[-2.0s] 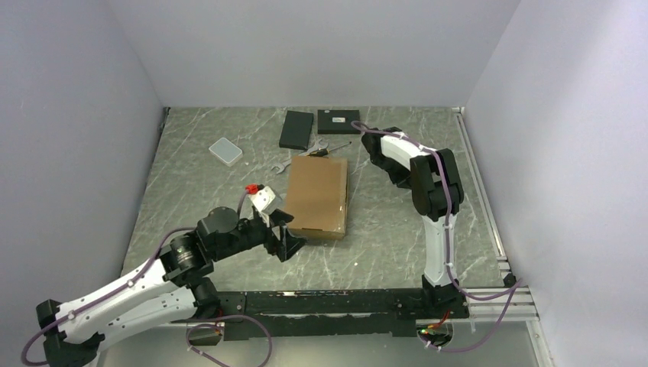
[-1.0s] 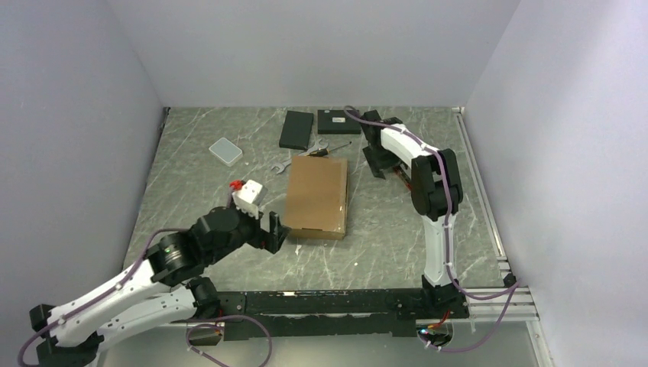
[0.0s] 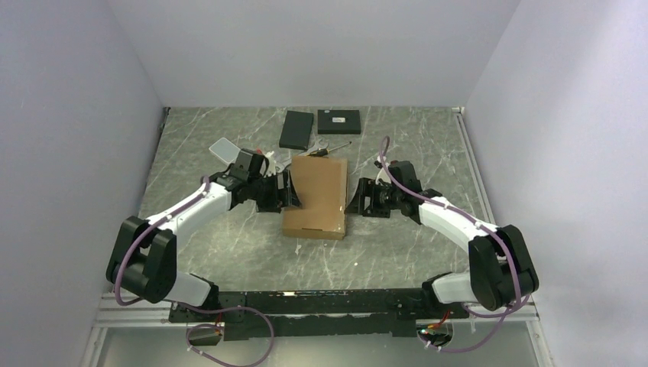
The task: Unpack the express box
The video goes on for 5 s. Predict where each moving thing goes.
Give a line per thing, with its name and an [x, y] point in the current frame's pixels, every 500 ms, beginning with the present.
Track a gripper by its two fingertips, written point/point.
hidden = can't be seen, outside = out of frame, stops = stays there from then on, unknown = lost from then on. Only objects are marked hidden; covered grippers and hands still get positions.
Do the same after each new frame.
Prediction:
robot's left gripper: [281, 209]/[301, 206] [280, 218]/[295, 215] [280, 221]/[294, 218] [285, 220]/[293, 218] [284, 219]/[292, 217] [284, 219]/[292, 217] [282, 205]/[297, 199] [286, 162]/[299, 156] [286, 171]/[297, 166] stops
robot's right gripper: [346, 211]/[363, 213] [346, 218]/[357, 220] [344, 221]/[356, 223] [345, 224]/[357, 225] [350, 225]/[360, 226] [359, 226]/[371, 228] [360, 189]/[374, 192] [352, 165]/[364, 171] [350, 167]/[358, 171] [355, 167]/[360, 169] [356, 171]/[365, 175]

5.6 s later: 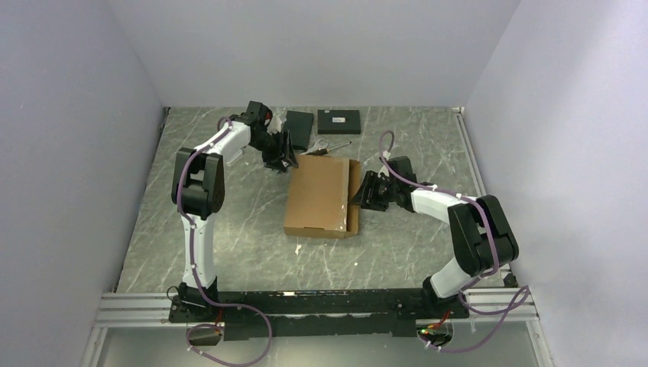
brown cardboard box: [322, 197] [322, 197] [326, 192] [334, 182] [337, 181] [337, 184] [338, 187] [336, 190] stops
robot's left gripper: [287, 171]/[298, 167] [285, 171]/[300, 172] [282, 162]/[297, 164] [292, 164]/[306, 161] [314, 171]/[330, 169] [314, 179]/[327, 177] [305, 180]/[314, 179] [293, 186]/[302, 184] [269, 195]/[285, 191] [261, 199]/[279, 194] [271, 208]/[286, 203]
robot's right gripper: [352, 201]/[361, 205] [356, 200]/[360, 201] [356, 194]/[356, 194] [359, 174]/[359, 174] [352, 178]/[353, 178] [353, 178]/[354, 178] [362, 176]/[362, 176] [363, 177]/[363, 177] [382, 180]/[382, 180] [387, 186]/[388, 186] [381, 175]/[381, 175]

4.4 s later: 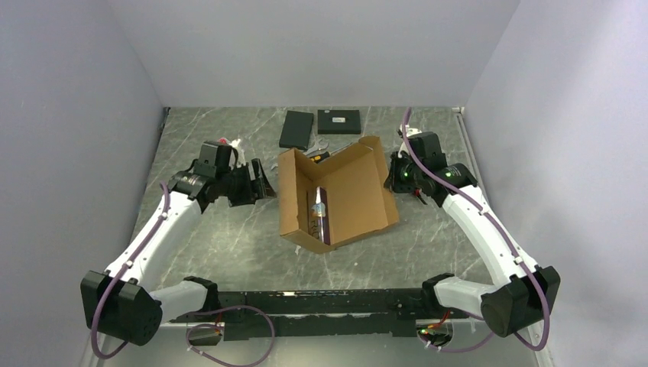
brown cardboard box: [337, 196] [338, 194] [340, 194] [336, 195] [325, 196] [327, 197] [330, 196] [328, 196] stops
robot's left gripper: [256, 200]/[276, 195] [272, 207]/[287, 201] [258, 216]/[277, 210] [249, 186]/[272, 183] [289, 199]/[306, 193] [311, 209]/[332, 202] [315, 216]/[335, 210] [307, 213]/[327, 209] [304, 214]/[327, 210] [309, 224]/[326, 217] [309, 219]/[319, 216]
robot's right gripper: [386, 185]/[386, 185] [380, 180]/[381, 180] [395, 177]/[404, 177] [381, 165]/[407, 161] [358, 176]/[382, 172] [369, 189]/[392, 185] [369, 187]/[392, 183] [366, 186]/[390, 182] [362, 187]/[385, 183] stops

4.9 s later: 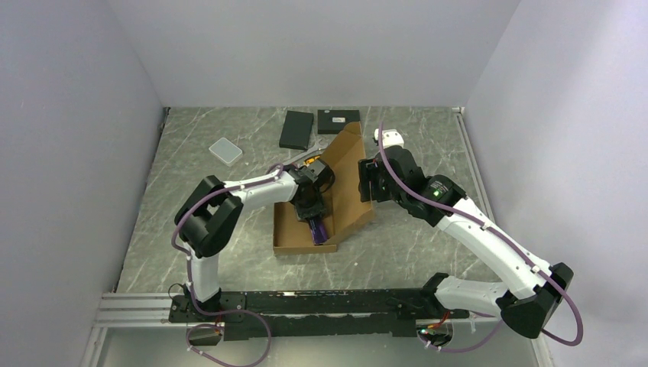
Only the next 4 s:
brown cardboard box: [324, 197] [324, 197] [324, 197] [324, 197] [324, 197] [321, 197] [315, 197] [308, 198] [307, 199]
small purple carton: [315, 218] [296, 197] [207, 206] [190, 230] [185, 234] stops
robot's left gripper: [309, 221]/[320, 217] [293, 188]/[305, 186] [198, 203]/[210, 194] [180, 237]/[185, 223] [179, 244]/[182, 223] [179, 205]/[192, 180] [231, 169]/[248, 161] [251, 146]/[264, 152] [234, 103]/[250, 130]
robot's right gripper: [361, 187]/[382, 183] [361, 186]/[383, 183] [360, 186]/[381, 183] [359, 187]/[380, 183] [359, 187]/[380, 183] [353, 186]/[380, 180] [340, 169]/[369, 161] [340, 161]/[369, 151] [402, 143]/[437, 131]

